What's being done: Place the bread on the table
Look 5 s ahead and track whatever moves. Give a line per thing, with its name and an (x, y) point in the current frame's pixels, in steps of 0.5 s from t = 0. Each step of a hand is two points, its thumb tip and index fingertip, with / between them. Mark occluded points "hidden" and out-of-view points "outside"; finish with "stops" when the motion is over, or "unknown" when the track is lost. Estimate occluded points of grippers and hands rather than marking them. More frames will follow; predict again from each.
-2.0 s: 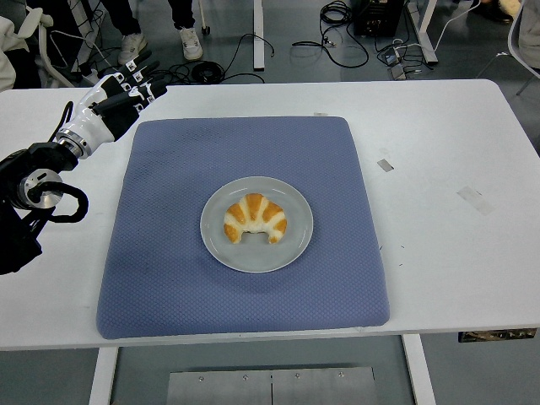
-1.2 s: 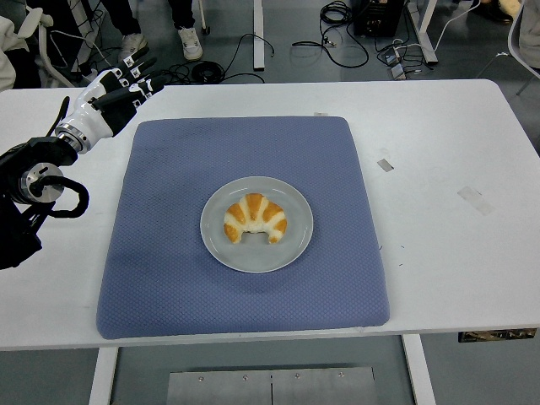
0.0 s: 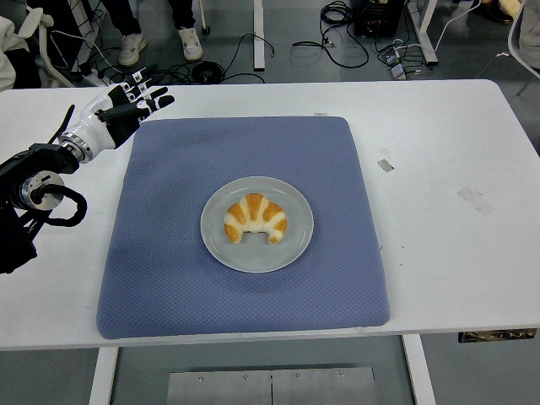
black and white robot hand: (173, 99)/(157, 65) (169, 95)/(153, 63) (137, 72)/(118, 39) (161, 78)/(143, 37) (169, 87)/(157, 39) (203, 127)/(206, 67) (221, 160)/(240, 91) (233, 196)/(263, 128) (231, 226)/(266, 162) (238, 243)/(274, 180) (243, 248)/(278, 187)

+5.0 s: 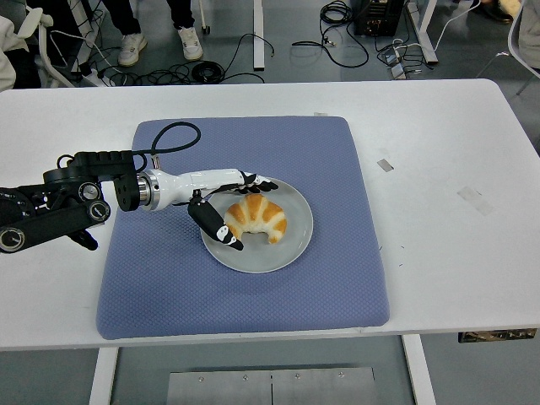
croissant: (255, 217) (254, 218) (248, 221) (240, 205) (216, 184) (188, 171) (170, 171) (168, 174) (174, 177) (177, 176) (177, 174)
black and white robot hand: (243, 248)/(278, 187) (246, 246)/(277, 195) (246, 233)/(269, 204) (244, 211)/(261, 189) (219, 190)/(235, 168) (191, 175)/(205, 154) (173, 175)/(187, 154) (172, 177)/(184, 156) (178, 180)/(190, 159) (182, 174)/(190, 143) (183, 161)/(181, 102)

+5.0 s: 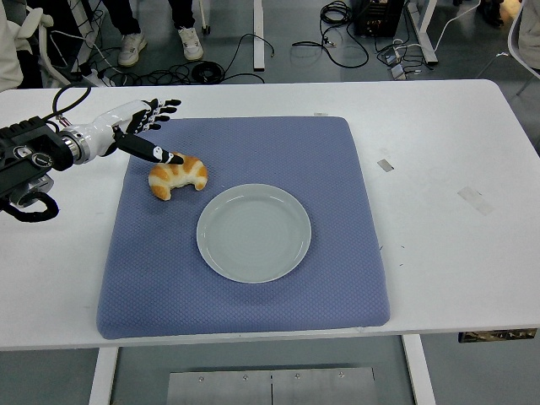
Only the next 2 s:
black and white robot hand: (183, 161)/(181, 102) (184, 108)/(170, 57) (161, 74)/(141, 28) (153, 67)/(133, 33) (155, 77)/(138, 47)

